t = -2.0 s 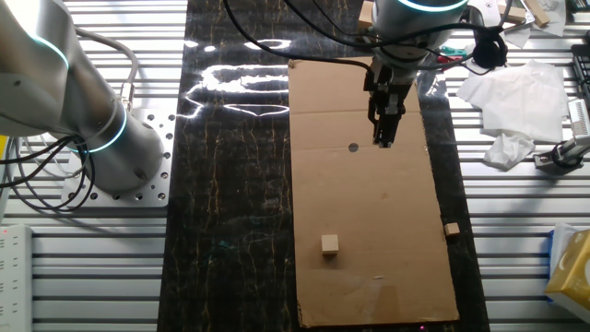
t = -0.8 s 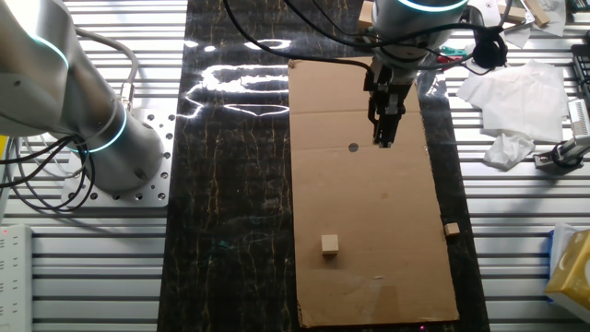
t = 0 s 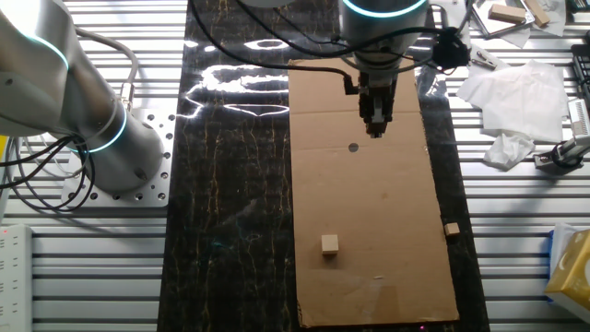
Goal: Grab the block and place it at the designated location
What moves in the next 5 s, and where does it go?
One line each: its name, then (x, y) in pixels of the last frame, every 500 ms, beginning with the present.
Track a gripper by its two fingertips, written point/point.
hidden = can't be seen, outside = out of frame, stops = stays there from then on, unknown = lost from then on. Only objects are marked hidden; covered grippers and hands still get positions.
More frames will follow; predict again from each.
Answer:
gripper: (372, 105)/(374, 135) (375, 120)/(375, 122) (375, 120)/(375, 120) (376, 113)/(376, 121) (381, 94)/(382, 119) (387, 78)/(389, 105) (398, 61)/(401, 82) (400, 52)/(403, 69) stops

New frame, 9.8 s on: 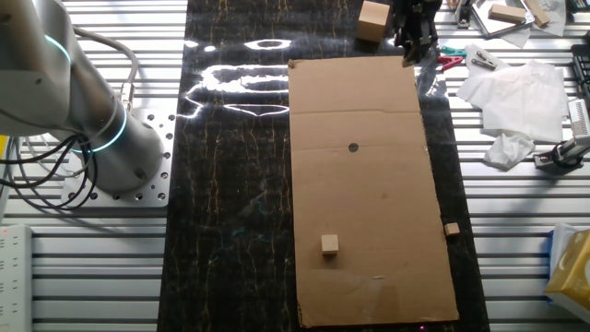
gripper: (399, 50)/(405, 66) (405, 27)/(412, 49) (402, 21)/(410, 44) (396, 21)/(402, 43) (391, 13)/(395, 36) (386, 10)/(389, 32) (382, 5)/(386, 27) outside/(383, 21) outside/(381, 16) outside/(380, 13) outside/(382, 15)

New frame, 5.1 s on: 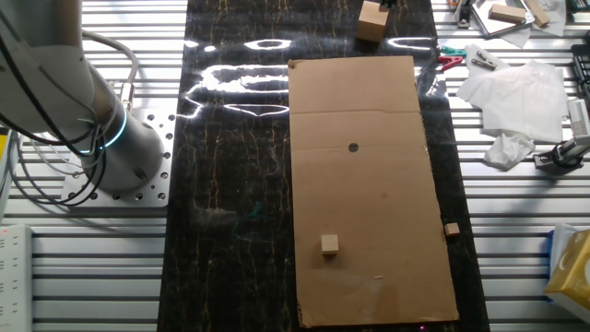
gripper: outside/(382, 15) outside/(382, 18) outside/(385, 19) outside/(386, 21) outside/(386, 21) outside/(386, 21) outside/(385, 19) outside/(386, 21) outside/(386, 23) stops

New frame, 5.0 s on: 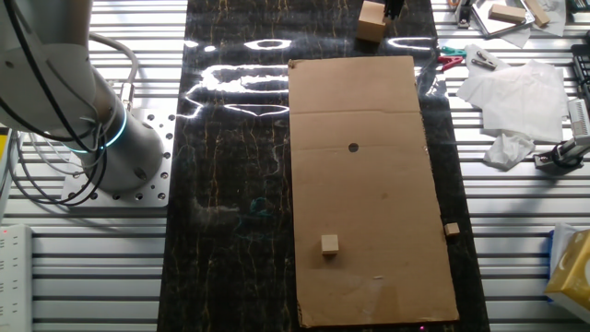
gripper: outside/(385, 27) (383, 1)/(384, 28) (383, 2)/(383, 29) (383, 3)/(382, 30) (382, 4)/(380, 31) (381, 5)/(377, 32) (379, 6)/(374, 33) (377, 7)/(372, 34) (376, 8)/(370, 35) (375, 12)/(370, 33) (375, 13)/(370, 32)

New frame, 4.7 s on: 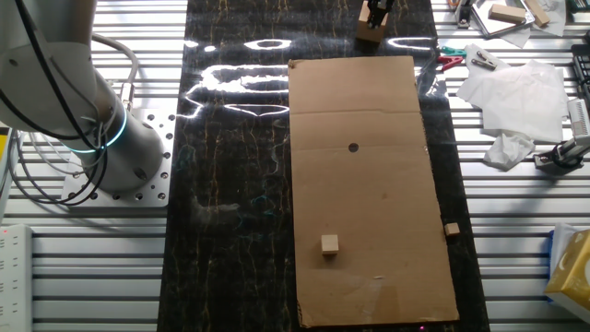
large wooden block: (372, 21) (373, 20) (373, 20) (374, 18) (375, 15) (376, 14) (376, 17) (373, 25) (372, 37) (368, 46) (364, 55)
gripper: (375, 12)/(370, 32) (375, 13)/(370, 32) (375, 12)/(370, 31) (375, 10)/(371, 29) (377, 4)/(372, 23) (379, 3)/(375, 23) (377, 9)/(373, 30) (377, 16)/(372, 36) (374, 25)/(370, 46) (368, 35)/(365, 57) (364, 43)/(363, 65)

